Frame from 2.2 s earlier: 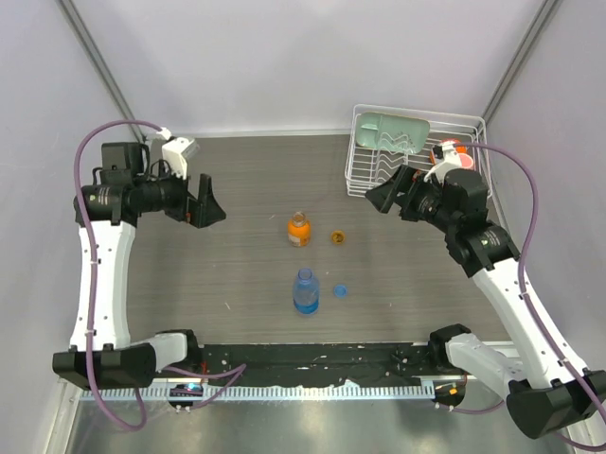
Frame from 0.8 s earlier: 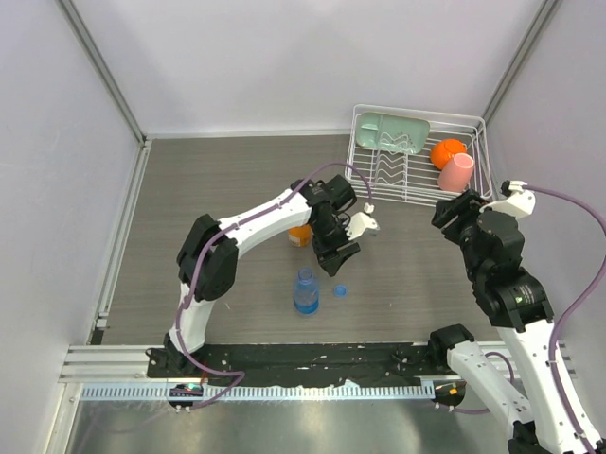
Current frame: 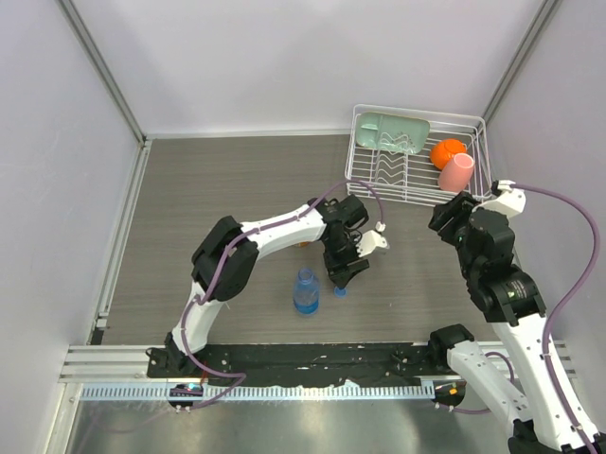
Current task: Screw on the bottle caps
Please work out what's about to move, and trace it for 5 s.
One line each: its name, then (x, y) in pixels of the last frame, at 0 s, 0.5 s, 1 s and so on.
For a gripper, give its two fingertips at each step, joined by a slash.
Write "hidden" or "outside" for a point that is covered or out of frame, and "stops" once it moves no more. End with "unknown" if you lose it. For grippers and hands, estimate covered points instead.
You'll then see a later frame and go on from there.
blue bottle cap: (340, 290) (341, 288) (342, 285) (336, 230) (326, 182) (344, 178) (355, 174) (359, 176) stops
robot's left gripper: (340, 275)/(344, 290) (340, 280)/(343, 292) (344, 283)/(344, 283) (338, 245)/(338, 245) (314, 168)/(314, 168) (346, 180)/(346, 180) (356, 166)/(356, 167) (357, 174)/(358, 174) (359, 173)/(359, 173) (355, 172)/(357, 176) (319, 135)/(345, 174)
robot's right gripper: (437, 207)/(457, 216) (436, 207)/(454, 216) (437, 208)/(452, 214) (428, 198)/(442, 205) (382, 172)/(389, 187) (367, 157)/(354, 174) (360, 158)/(344, 176) (360, 160)/(346, 174) (357, 164)/(349, 173) (355, 166)/(349, 173) (354, 170)/(352, 177)

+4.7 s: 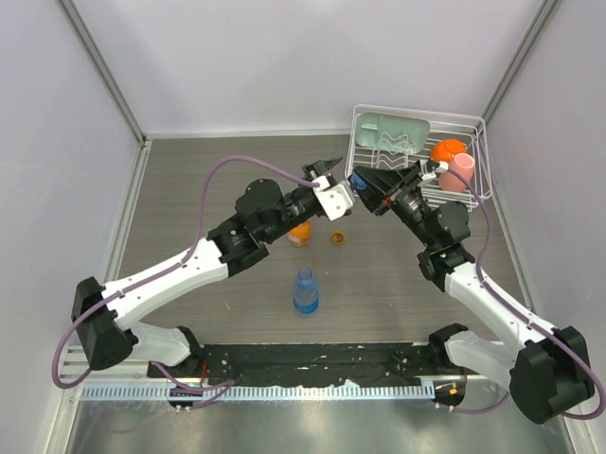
clear bottle with blue label: (306, 291) (306, 291) (306, 291) (306, 291) (305, 289) (299, 266) (295, 284) (305, 298) stops
robot's left gripper: (343, 159)/(356, 183) (277, 154)/(305, 193) (285, 247)/(300, 277) (299, 257)/(309, 287) (311, 267)/(317, 286) (320, 247)/(324, 261) (325, 282)/(328, 294) (326, 288)/(332, 307) (325, 265)/(333, 294) (280, 283)/(289, 315) (285, 284)/(294, 315)
robot's right gripper: (355, 169)/(350, 176) (356, 166)/(358, 171) (366, 170)/(371, 173) (369, 172)/(374, 176) (371, 174)/(377, 177) (375, 178)/(381, 181) (389, 176)/(396, 179) stops

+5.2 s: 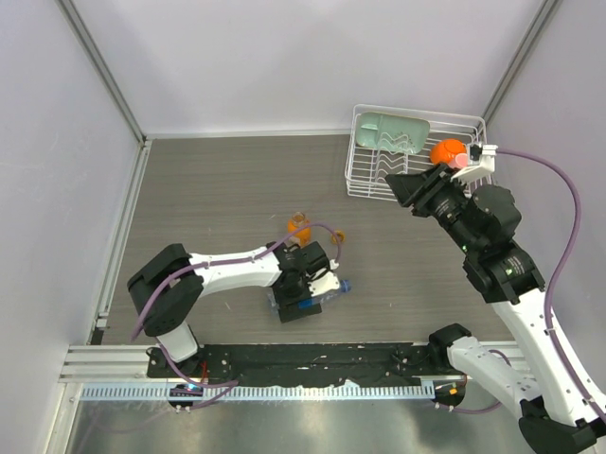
clear bottle with blue label: (307, 297) (308, 293) (306, 274) (310, 220) (325, 237) (324, 232) (323, 227) (321, 225) (320, 226) (318, 228) (315, 229)
robot's left gripper: (280, 289)/(288, 320) (290, 287)/(297, 311) (292, 262)/(297, 284) (290, 236)/(299, 256) (323, 245)/(331, 260) (328, 241)/(335, 255) (326, 239)/(331, 252) (322, 240)/(328, 253) (322, 243)/(327, 256) (321, 244)/(326, 256) (317, 242)/(322, 253)
robot's right gripper: (390, 177)/(398, 179) (387, 177)/(396, 179) (385, 168)/(395, 169) (377, 150)/(387, 148) (356, 163)/(365, 159) (341, 168)/(349, 162) (338, 174)/(344, 167) (332, 178)/(338, 171) (331, 176)/(339, 168) (332, 177)/(340, 169) (323, 180)/(331, 172)

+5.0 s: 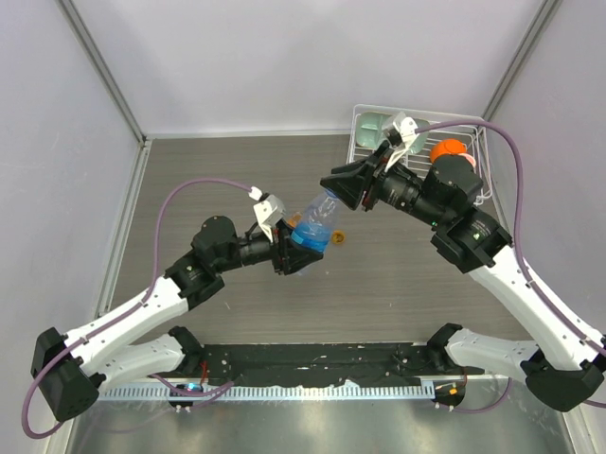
clear bottle with blue label: (314, 229) (305, 224) (297, 204) (297, 219) (296, 222) (296, 223) (296, 223) (289, 217) (283, 244) (276, 264) (272, 263)
robot's left gripper: (317, 242)/(322, 253) (311, 229)/(318, 240) (301, 218)/(308, 231) (308, 224)/(314, 237) (307, 226)/(313, 240) (307, 227)/(312, 240) (307, 226)/(312, 239) (296, 225)/(303, 236) (276, 246)/(282, 258) (254, 268)/(259, 280) (247, 272)/(252, 283)
robot's right gripper: (323, 180)/(330, 172) (298, 184)/(306, 174) (289, 203)/(295, 192) (295, 173)/(303, 163) (294, 173)/(304, 163) (293, 177)/(302, 167) (290, 182)/(304, 165) (298, 185)/(305, 177) (328, 215)/(337, 213) (344, 211)/(357, 210) (320, 255)/(335, 250)

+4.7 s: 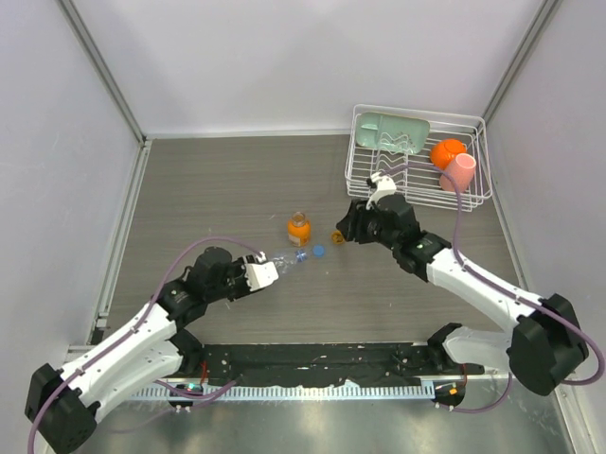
blue bottle cap: (318, 251) (318, 251) hidden hidden hidden (322, 193) (325, 186) (324, 194) (320, 196) (316, 198) (309, 198)
clear bottle with blue label: (273, 266) (271, 262) (270, 255) (269, 249) (268, 242) (276, 230) (284, 231) stops
robot's left gripper: (250, 270)/(254, 281) (248, 270)/(254, 281) (250, 263)/(258, 273) (250, 262)/(258, 272) (251, 260)/(258, 269) (271, 241)/(278, 253) (291, 234)/(295, 247) (292, 241)/(294, 256) stops
robot's right gripper: (338, 225)/(351, 224) (319, 258)/(335, 252) (314, 257)/(331, 251) (316, 250)/(326, 247) (319, 246)/(329, 242) (323, 187)/(333, 181) (323, 189)/(330, 180) (322, 200)/(328, 190) (320, 205)/(325, 194) (313, 204)/(318, 193) (307, 204)/(312, 193)

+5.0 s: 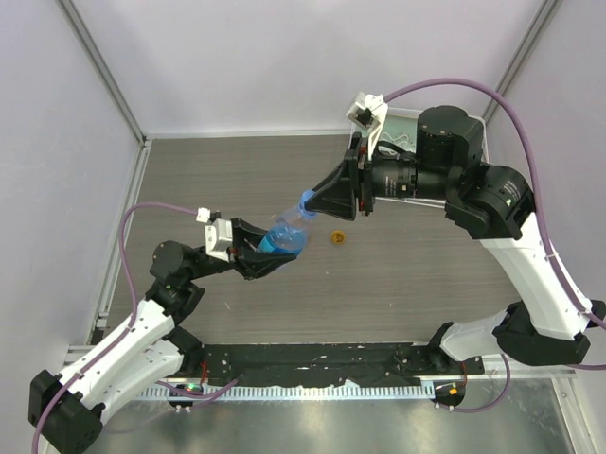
blue bottle cap: (309, 198) (309, 203) (308, 200) (304, 192) (296, 187) (279, 204) (276, 210) (263, 192) (257, 188) (267, 207) (270, 219)
clear bottle with blue label: (285, 235) (285, 238) (283, 236) (281, 231) (279, 226) (277, 235) (276, 238) (266, 228) (264, 225) (274, 245) (276, 255)
robot's left gripper: (292, 239)/(295, 254) (293, 242)/(295, 256) (290, 240)/(293, 253) (288, 235)/(291, 248) (286, 231)/(291, 243) (287, 235)/(291, 247) (287, 238)/(291, 249) (283, 231)/(287, 240) (280, 227)/(285, 236) (289, 248)/(291, 259) (293, 261)/(292, 273)
robot's right gripper: (306, 204)/(311, 193) (305, 213)/(311, 201) (305, 208)/(310, 197) (299, 201)/(305, 190) (291, 196)/(299, 184) (275, 214)/(282, 201) (273, 222)/(281, 210) (270, 228)/(282, 211) (273, 236)/(288, 212) (299, 213)/(300, 172) (275, 222)/(260, 186)

